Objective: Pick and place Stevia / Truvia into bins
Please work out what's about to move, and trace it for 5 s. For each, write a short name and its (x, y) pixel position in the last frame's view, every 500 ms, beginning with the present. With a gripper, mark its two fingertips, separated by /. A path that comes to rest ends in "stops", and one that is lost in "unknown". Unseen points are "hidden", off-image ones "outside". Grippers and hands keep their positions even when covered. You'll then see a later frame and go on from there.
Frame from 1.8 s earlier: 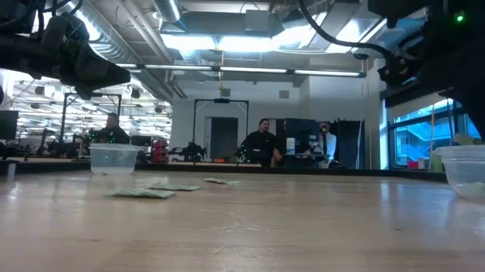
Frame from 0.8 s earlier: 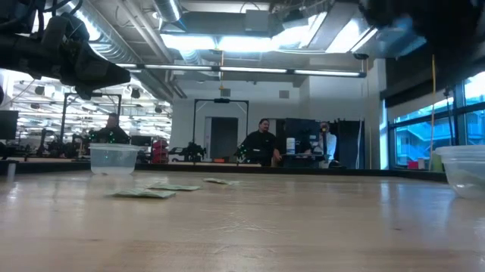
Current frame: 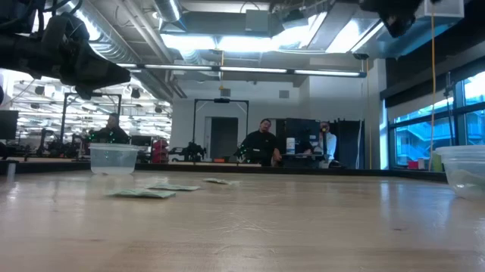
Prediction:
robot's left gripper: (130, 79)/(129, 76) (132, 75)/(131, 71) (149, 69)/(145, 61) (198, 100)/(187, 100) (228, 151)/(217, 157) (223, 165)/(208, 171) (229, 164)/(216, 167) (230, 177)/(215, 179) (222, 192)/(209, 194) (225, 184)/(216, 185) (227, 183)/(222, 184)
robot's right gripper: outside/(364, 5) (399, 26)/(387, 38) (400, 23)/(388, 36) (400, 23)/(388, 36) (406, 23)/(392, 37) (414, 16)/(399, 33) (414, 16)/(399, 32) (414, 16)/(399, 33) (415, 19)/(399, 35) (416, 26)/(400, 41) (416, 28)/(401, 43)

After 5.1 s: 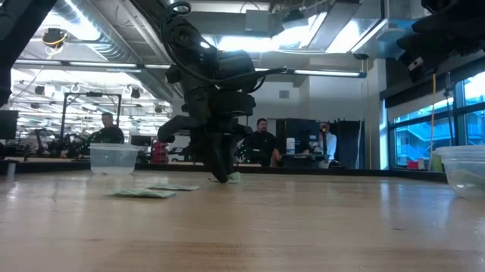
green sweetener packet: (225, 178) (221, 178) (218, 178) (217, 179) (216, 179) (208, 156) (197, 133) (166, 121) (142, 134) (129, 140) (118, 144)
robot's left gripper: (226, 183)/(222, 184) (225, 171)/(221, 171) (224, 168)/(220, 169) (230, 175)/(225, 177) (225, 181)/(220, 182) (220, 180)/(220, 180) (204, 131)/(204, 131) (168, 121)/(168, 121) (150, 132)/(150, 132) (133, 140)/(133, 140) (129, 143)/(129, 143)
robot's right gripper: (416, 28)/(401, 43) (416, 28)/(401, 43) (416, 27)/(401, 43) (416, 30)/(401, 45) (418, 38)/(403, 53) (418, 39)/(403, 53) (418, 39)/(403, 53) (419, 43)/(404, 57) (419, 44)/(404, 58) (420, 48)/(405, 62) (420, 48)/(405, 62)

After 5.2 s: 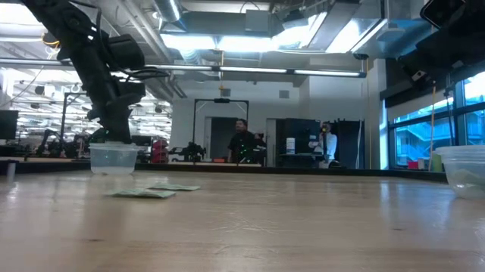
green sweetener packet: (118, 144) (114, 168) stops
green sweetener packet: (174, 187) (174, 187) (174, 187) (174, 187) (174, 187) (175, 187) (177, 186) (179, 184) (179, 184) (155, 159) (135, 127)
robot's left gripper: (128, 143)/(128, 143) (128, 144)/(129, 143) (155, 93)/(156, 91) (197, 53)/(186, 46) (203, 134)/(191, 131) (201, 177)/(188, 177) (194, 196)/(181, 198) (190, 198)/(181, 199) (187, 197)/(183, 198) (169, 161)/(169, 161) (150, 112)/(150, 113)

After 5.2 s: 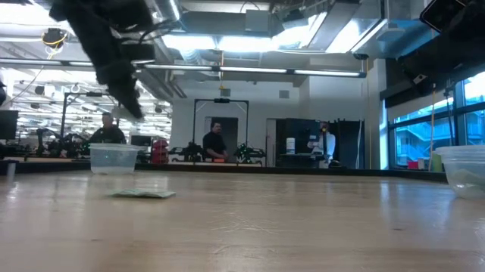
green sweetener packet: (127, 114) (119, 129) (111, 144) (111, 155) (111, 167) stops
green sweetener packet: (142, 193) (142, 193) (142, 193) (142, 193) (142, 193) (142, 193) (142, 193) (139, 192) (136, 190) (138, 169) (151, 95)
robot's left gripper: (139, 117)/(139, 117) (126, 135)/(127, 135) (123, 142)/(123, 142) (130, 131)/(131, 133) (185, 64)/(178, 57) (177, 130)/(161, 124) (184, 189)/(166, 189) (166, 205)/(149, 207) (159, 208)/(149, 209) (152, 181)/(151, 181) (169, 89)/(169, 89)

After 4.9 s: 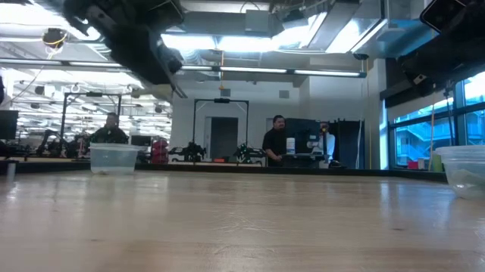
green sweetener packet: (153, 91) (142, 110) (124, 129) (119, 135) (114, 141) (112, 151) (113, 164) stops
robot's left gripper: (170, 90)/(170, 90) (155, 111)/(155, 111) (138, 128)/(138, 128) (129, 140)/(129, 140) (128, 142)/(128, 142) (125, 142)/(126, 143) (155, 108)/(153, 107) (122, 70)/(99, 62) (44, 148)/outside (2, 202)/outside outside

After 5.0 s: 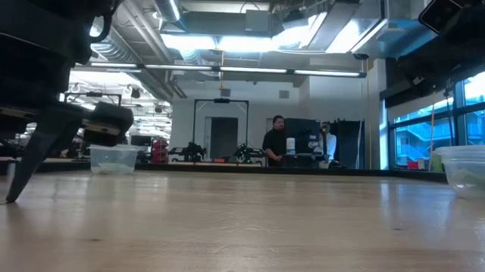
green sweetener packet: (0, 202) (0, 202) (17, 183) (88, 114) (116, 108) (122, 121) (121, 136) (120, 148) (119, 160) (118, 165) (118, 165)
robot's left gripper: outside (0, 220)/outside (1, 208)/outside (117, 108)/(117, 108) (133, 102)/(133, 102) (126, 118)/(126, 118) (125, 129)/(125, 129) (121, 141)/(121, 142) (124, 136)/(126, 138) (177, 75)/(173, 69) (130, 35)/(93, 12)

